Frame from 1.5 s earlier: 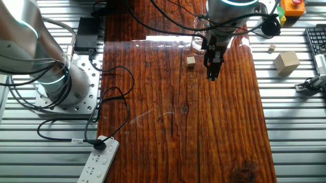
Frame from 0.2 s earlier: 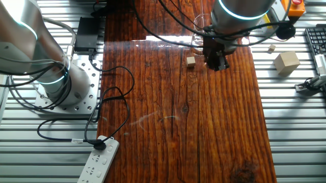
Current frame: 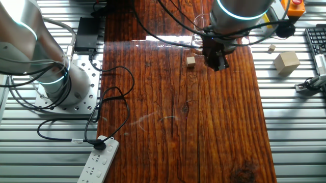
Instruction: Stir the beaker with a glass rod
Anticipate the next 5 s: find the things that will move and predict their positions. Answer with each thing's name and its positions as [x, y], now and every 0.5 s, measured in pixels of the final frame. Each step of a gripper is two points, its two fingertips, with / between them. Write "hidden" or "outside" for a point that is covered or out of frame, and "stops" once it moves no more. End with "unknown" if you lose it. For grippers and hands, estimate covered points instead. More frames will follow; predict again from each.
black robot gripper: [208, 66]/[213, 68] [208, 56]/[213, 58] [209, 47]/[213, 48] [209, 46]/[213, 48] [209, 46]/[213, 47] [209, 46]/[213, 46] [209, 46]/[213, 46] [209, 47]/[213, 46] [209, 40]/[216, 40] [209, 29]/[219, 28] [208, 17]/[218, 16]

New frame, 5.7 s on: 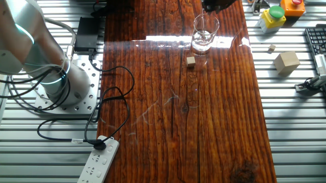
black robot gripper: [208, 13]/[218, 12] [207, 13]/[216, 12] [205, 13]/[214, 12] [204, 12]/[211, 12] [202, 11]/[209, 10] [201, 8]/[207, 8] [200, 6]/[206, 6] [200, 1]/[205, 1] outside outside outside

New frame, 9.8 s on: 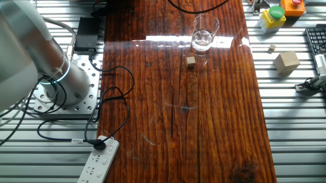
clear glass rod: [200, 18] [200, 18] [199, 18] [200, 19] [202, 19] [205, 19] stops

